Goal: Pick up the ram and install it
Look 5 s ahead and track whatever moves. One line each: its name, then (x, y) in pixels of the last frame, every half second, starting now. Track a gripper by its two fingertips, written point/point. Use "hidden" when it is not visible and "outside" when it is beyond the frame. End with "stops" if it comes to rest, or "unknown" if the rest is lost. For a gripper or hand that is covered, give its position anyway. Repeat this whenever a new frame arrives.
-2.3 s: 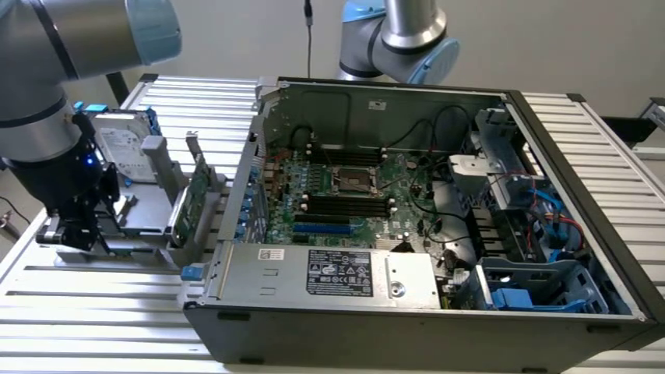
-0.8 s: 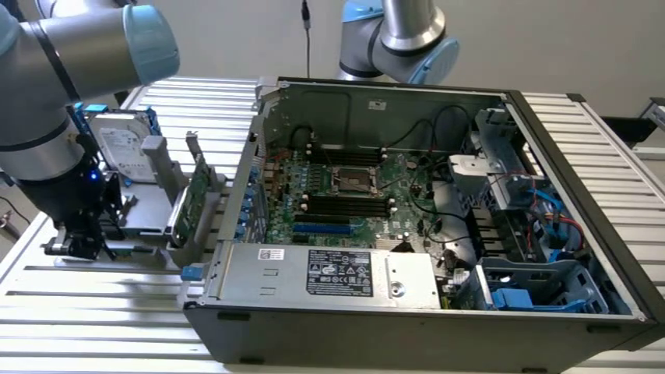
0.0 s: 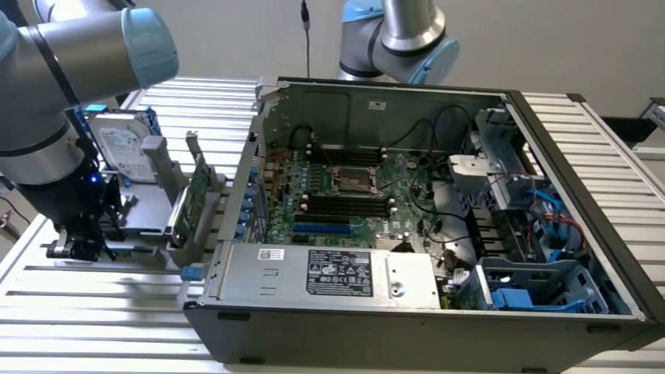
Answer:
green RAM stick: (107, 250) (107, 250) (107, 250) (107, 250) (107, 250) (107, 250) (106, 249) (105, 245) (103, 241) (101, 236) (101, 229)
gripper: (116, 243)/(106, 262) (116, 243)/(107, 262) (115, 246)/(109, 260) (114, 250)/(111, 256) (114, 250)/(111, 256) (113, 252)/(112, 254) (112, 251)/(111, 253) (110, 249)/(109, 251) (106, 246)/(106, 247) (101, 240)/(100, 241) (97, 231)/(96, 233)

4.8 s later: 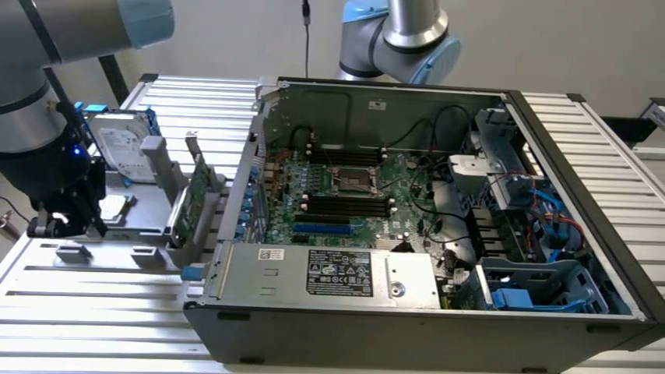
green RAM stick: (100, 233) (103, 223) (106, 212) (109, 202) (112, 192) (129, 183) (145, 173) (162, 163) (178, 153) (198, 149) (220, 149)
gripper: (98, 235)/(97, 236) (97, 225)/(96, 227) (102, 214)/(101, 216) (110, 203)/(109, 205) (122, 191)/(121, 192) (134, 177)/(134, 179) (149, 162)/(148, 164) (166, 150)/(165, 152) (188, 146)/(187, 147) (210, 144)/(209, 145) (231, 144)/(231, 145)

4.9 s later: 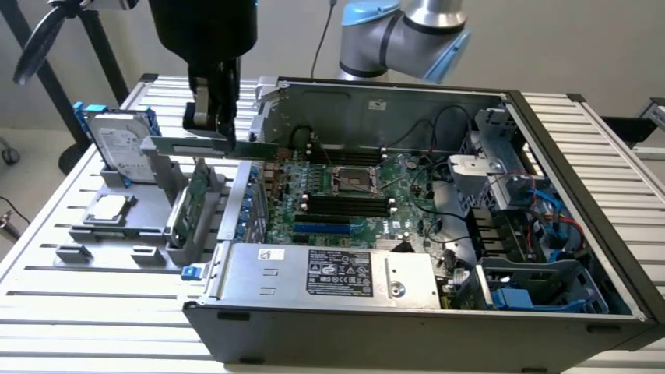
green RAM stick: (215, 149) (237, 149) (258, 150) (279, 150) (297, 145) (312, 140) (325, 136) (338, 132) (348, 132) (354, 134) (355, 138)
gripper: (227, 143)/(227, 145) (249, 145)/(248, 147) (269, 147)/(269, 148) (290, 146)/(290, 148) (307, 142)/(307, 144) (321, 138)/(321, 139) (335, 134)/(335, 135) (347, 130)/(347, 132) (358, 129)/(358, 130) (363, 132)/(363, 133) (364, 135)/(365, 137)

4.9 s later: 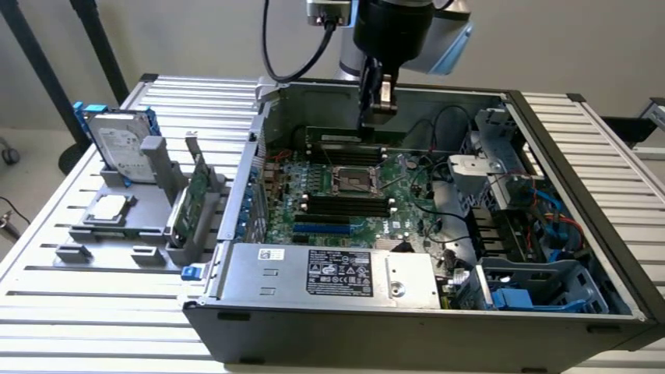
green RAM stick: (355, 137) (355, 140) (354, 142) (354, 145) (353, 148) (353, 151) (352, 154) (352, 154) (352, 154) stops
gripper: (364, 135)/(365, 136) (363, 138)/(364, 139) (363, 141)/(363, 142) (362, 145)/(362, 146) (361, 146)/(361, 147) (360, 148)/(361, 150) (360, 153)/(360, 154) stops

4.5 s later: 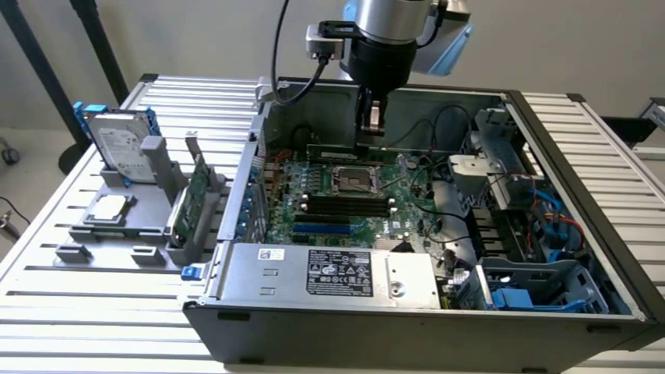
green RAM stick: (352, 155) (352, 160) (351, 164) (351, 169) (350, 174) (350, 178) (350, 183) (350, 187) (349, 192) stops
gripper: (360, 154)/(360, 155) (360, 156)/(360, 157) (359, 161)/(359, 162) (358, 166)/(358, 167) (358, 172)/(358, 173) (358, 179)/(358, 180) (357, 184)/(357, 185) (357, 188)/(357, 189) (357, 191)/(357, 192) stops

